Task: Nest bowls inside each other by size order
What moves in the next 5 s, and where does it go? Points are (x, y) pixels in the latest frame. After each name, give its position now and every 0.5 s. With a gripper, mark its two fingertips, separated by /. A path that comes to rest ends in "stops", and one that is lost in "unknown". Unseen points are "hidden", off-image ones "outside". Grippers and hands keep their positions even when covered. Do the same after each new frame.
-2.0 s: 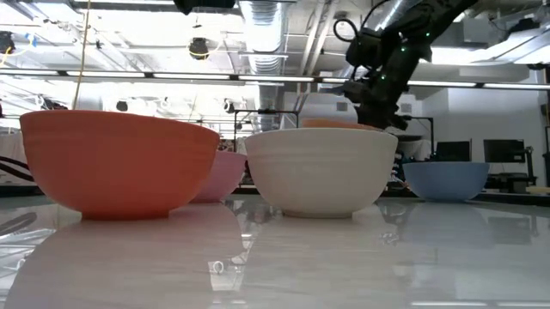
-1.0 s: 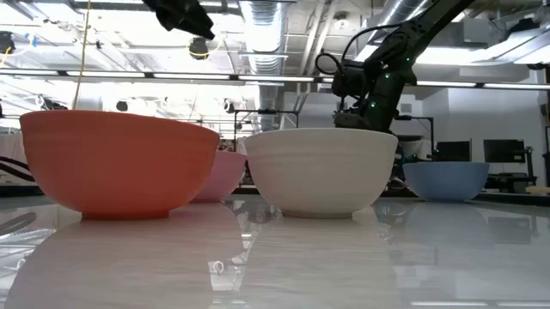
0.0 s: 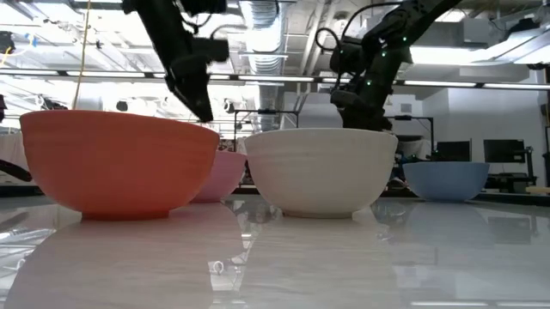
pink bowl: (204, 176) (204, 176) (204, 176) (213, 162) (238, 114) (257, 61) (266, 43) (271, 46) (295, 74) (320, 102) (334, 118)
robot's left gripper: (207, 121)/(210, 121) (199, 156)/(201, 158) (195, 174)/(196, 175) (203, 164)/(203, 164) (221, 102)/(221, 102) (240, 48)/(240, 48) (244, 33)/(244, 33) (248, 33)/(248, 33) (253, 40)/(262, 44) (257, 33)/(266, 39) (249, 33)/(250, 24)
robot's right gripper: (343, 149)/(352, 153) (344, 138)/(352, 143) (344, 138)/(351, 143) (345, 140)/(354, 143) (336, 115)/(346, 116) (301, 22)/(312, 24) (296, 28)/(310, 25) (304, 38)/(305, 38) (315, 62)/(316, 62) (356, 103)/(356, 104) (351, 127)/(351, 127)

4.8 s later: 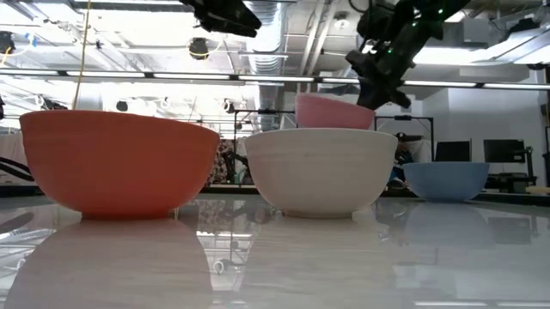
teal bowl: hidden hidden hidden hidden hidden hidden hidden (2, 120) (11, 121) (88, 88) (188, 46)
red bowl: (119, 163) (119, 163) (119, 163) (119, 163) (119, 163) (119, 163) (119, 163) (119, 163) (139, 164) (171, 166) (196, 167)
white bowl: (321, 171) (321, 171) (321, 171) (321, 171) (321, 171) (321, 171) (321, 171) (321, 171) (321, 171) (336, 172) (356, 173)
robot's left gripper: (256, 34)/(260, 28) (238, 33)/(238, 23) (225, 51)/(222, 44) (187, 67)/(169, 52) (63, 46)/outside outside outside outside (16, 90)/(16, 90) (94, 64)/(94, 64) (172, 16)/(172, 16)
robot's right gripper: (354, 117)/(355, 118) (351, 143)/(352, 144) (352, 148)/(354, 149) (344, 140)/(354, 147) (340, 133)/(350, 141) (340, 134)/(350, 141) (340, 134)/(350, 141) (340, 133)/(350, 141) (338, 133)/(347, 140) (329, 128)/(338, 135) (311, 81)/(319, 87)

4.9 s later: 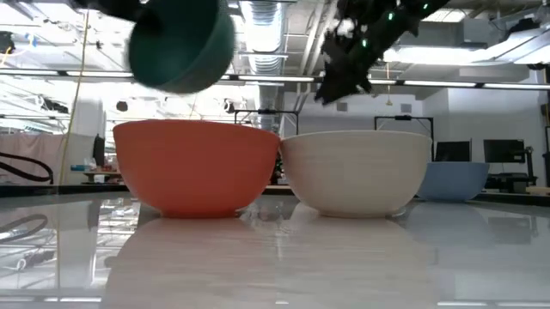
teal bowl: (181, 43) (217, 57) (227, 65) (282, 44) (308, 0) (290, 18) (280, 31) (275, 42) (269, 52) (270, 49) (273, 40)
robot's left gripper: (156, 30)/(156, 30) (185, 46)/(185, 46) (199, 56)/(199, 56) (252, 48)/(252, 48) outside (256, 37)/(256, 37) (269, 55)/(269, 55) (254, 58)/(254, 58) (245, 50)/(245, 50) (245, 43)/(245, 43) (248, 30)/(248, 30)
robot's right gripper: (316, 100)/(323, 105) (305, 32)/(314, 38) (303, 47)/(314, 47) (310, 31)/(321, 31) outside outside (341, 5)/(356, 6) (310, 29)/(325, 27) (286, 17)/(300, 14) (291, 30)/(305, 26) (295, 40)/(306, 38)

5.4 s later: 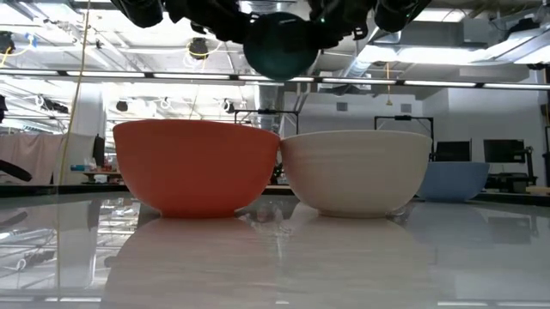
teal bowl: (280, 45) (282, 63) (283, 80) (311, 90) (331, 96) (335, 105) (337, 122) (339, 133) (337, 144) hidden hidden
robot's left gripper: (251, 36)/(252, 36) (244, 50)/(257, 56) (250, 57)/(264, 65) (261, 47)/(273, 49) (226, 22)/(226, 10) (178, 19)/(176, 1) (186, 38)/(186, 22) (188, 42)/(188, 26) (188, 43)/(186, 27) (185, 51)/(182, 33) (184, 52)/(181, 34)
robot's right gripper: (303, 47)/(304, 47) (298, 61)/(298, 61) (297, 83)/(297, 83) (319, 99)/(319, 99) (336, 105)/(336, 105) (340, 124)/(340, 124) (348, 137)/(348, 137) (350, 139)/(352, 140) (343, 135)/(350, 142) (344, 133)/(352, 140) (345, 116)/(352, 124)

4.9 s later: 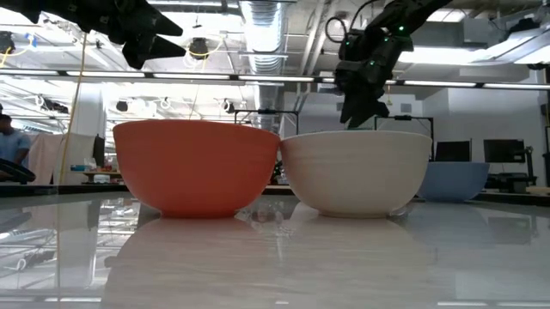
red bowl: (196, 167) (196, 167) (196, 167) (196, 167) (196, 167) (196, 167) (196, 166) (194, 165) (207, 127) (223, 80) (240, 39)
robot's left gripper: (185, 51)/(182, 33) (183, 56)/(180, 39) (188, 63)/(186, 47) (200, 70)/(198, 55) (200, 70)/(199, 55) (201, 77)/(197, 61) (201, 128)/(197, 116) (195, 167)/(189, 165) (187, 181)/(187, 181) (216, 99)/(216, 99) (226, 34)/(226, 34)
robot's right gripper: (343, 122)/(350, 130) (356, 104)/(358, 107) (355, 134)/(355, 135) (356, 122)/(357, 122) (355, 127)/(356, 128) (353, 110)/(354, 111) (381, 109)/(383, 112) (384, 108)/(387, 114) (387, 113)/(391, 117) (380, 109)/(386, 111) (330, 35)/(334, 38)

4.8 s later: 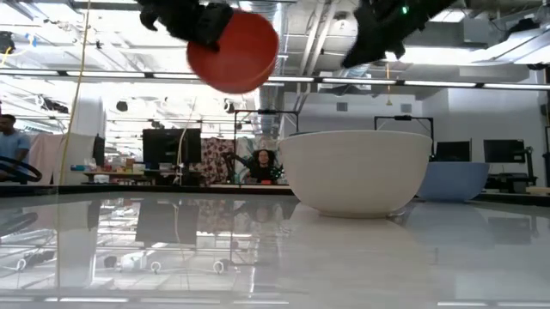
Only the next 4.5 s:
red bowl: (233, 52) (251, 21) (258, 35) (264, 35) (268, 41) (272, 57) (280, 71) (299, 82) (340, 99) (332, 103)
robot's left gripper: (218, 47)/(218, 47) (232, 21)/(232, 21) (236, 35)/(236, 35) (243, 36)/(243, 36) (246, 39)/(246, 39) (250, 46)/(264, 47) (241, 51)/(260, 57) (255, 40)/(274, 39) (262, 32)/(273, 33) (237, 8)/outside
robot's right gripper: (343, 67)/(348, 69) (313, 24)/(319, 25) (296, 30)/(305, 30) (294, 34)/(308, 36) (301, 40)/(302, 40) (302, 53)/(302, 53) (299, 75)/(300, 75) (311, 75)/(311, 75) (349, 106)/(350, 106) (343, 114)/(343, 115)

